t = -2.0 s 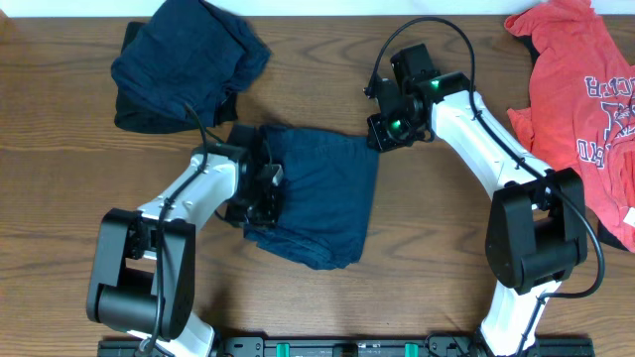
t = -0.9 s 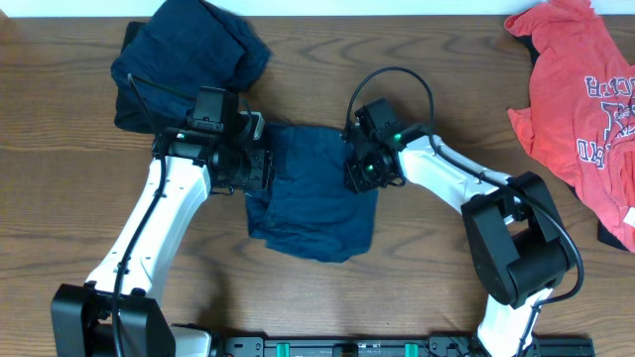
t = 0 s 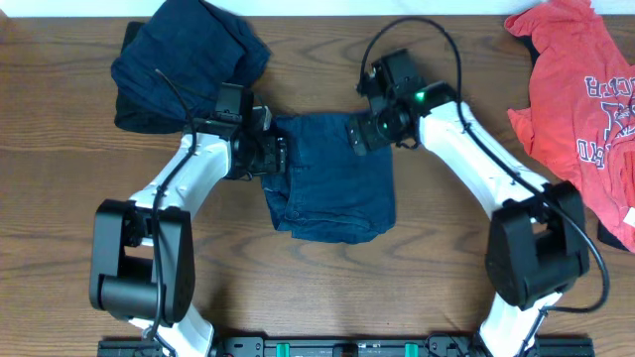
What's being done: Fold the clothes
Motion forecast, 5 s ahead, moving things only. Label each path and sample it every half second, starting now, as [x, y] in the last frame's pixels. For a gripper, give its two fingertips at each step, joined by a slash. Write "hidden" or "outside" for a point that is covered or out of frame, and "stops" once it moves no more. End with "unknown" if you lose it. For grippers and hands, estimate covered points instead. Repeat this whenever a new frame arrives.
folded navy blue shorts: [332, 178] [351, 177] [373, 177] [368, 170] [361, 163] [358, 161] [357, 165] [356, 167] [365, 164] [378, 159] [367, 153]
robot's left gripper: [255, 165]/[288, 162] [270, 167]/[300, 158] [321, 157]/[322, 157] [307, 144]/[308, 144] [310, 129]/[311, 129] [306, 144]/[344, 141] [277, 159]/[320, 162] [293, 164]/[335, 175] [304, 170]/[345, 169] [337, 161]/[343, 160] [334, 155]/[336, 155]
robot's right gripper: [350, 137]/[391, 122] [366, 128]/[409, 115] [367, 129]/[410, 116] [394, 137]/[438, 129] [405, 140]/[450, 135] stops

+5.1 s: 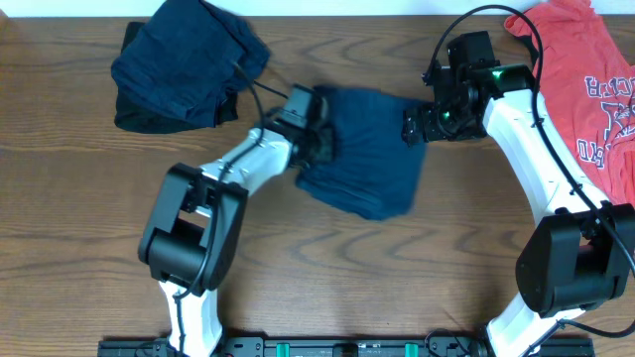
folded navy blue shorts: [363, 151] [313, 138] [303, 142] [303, 145] [304, 145] [305, 146] [310, 141] [310, 133] [309, 128] [296, 109] [275, 54]
robot's left gripper: [318, 145]/[320, 145] [262, 140]/[264, 139] [235, 161]/[269, 157] [231, 169]/[265, 171] [243, 173]/[275, 177] [253, 176]/[278, 180] [275, 170]/[277, 170] [273, 146]/[275, 147] [273, 128]/[275, 128] [278, 74]/[280, 74] [250, 2]/[252, 3]
robot's right gripper: [403, 134]/[448, 130] [397, 125]/[441, 120] [395, 125]/[438, 121] [394, 124]/[437, 119] [393, 123]/[436, 118] [393, 121]/[436, 117] stops

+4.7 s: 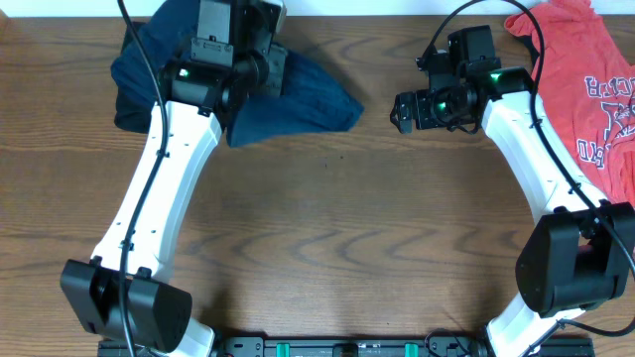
folded navy blue shorts: [288, 97] [266, 26] [184, 35] [178, 44] [172, 54] [167, 63] [173, 62] [174, 62] stops
robot's left gripper: [272, 51]/[274, 51] outside outside outside [163, 66]/[195, 74] [192, 76]/[233, 81] [146, 6]/[192, 8] [146, 50]/[189, 49] [131, 31]/[179, 30] outside [90, 1]/outside
robot's right gripper: [392, 117]/[435, 112] [392, 117]/[435, 112] [392, 118]/[435, 113] [392, 117]/[434, 112] [392, 117]/[434, 112] [392, 115]/[434, 110] [391, 114]/[434, 109] [391, 111]/[434, 105] [393, 98]/[437, 91] [427, 38]/[485, 20] [444, 36]/[511, 13]

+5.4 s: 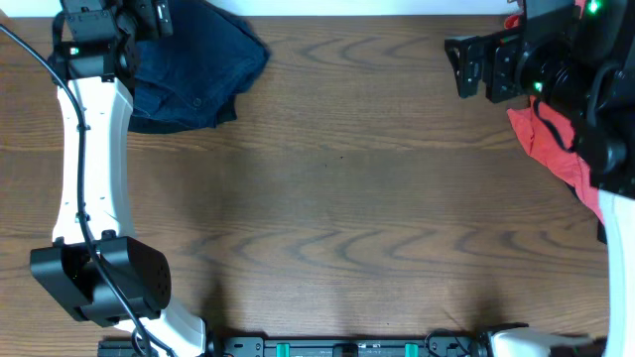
robot's left gripper: [90, 2]/outside [90, 2]/outside [90, 2]/outside [90, 2]/outside [90, 2]/outside [90, 2]/outside [92, 7]/[153, 5] [66, 11]/[137, 8] [87, 81]/[156, 77] [126, 163]/[188, 160] [148, 191]/[206, 190]
robot's right gripper: [448, 43]/[517, 23] [478, 124]/[547, 113] [462, 190]/[521, 182] [455, 201]/[511, 194] stops

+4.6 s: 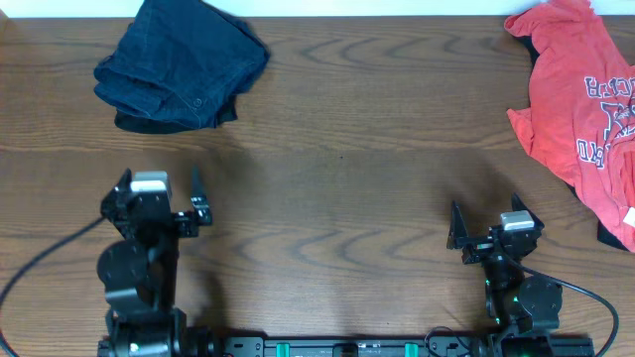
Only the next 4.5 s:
robot's left gripper: [132, 171]/[194, 169] [147, 191]/[206, 189] [144, 191]/[204, 189] [150, 195]/[207, 191] [156, 203]/[211, 200] stops

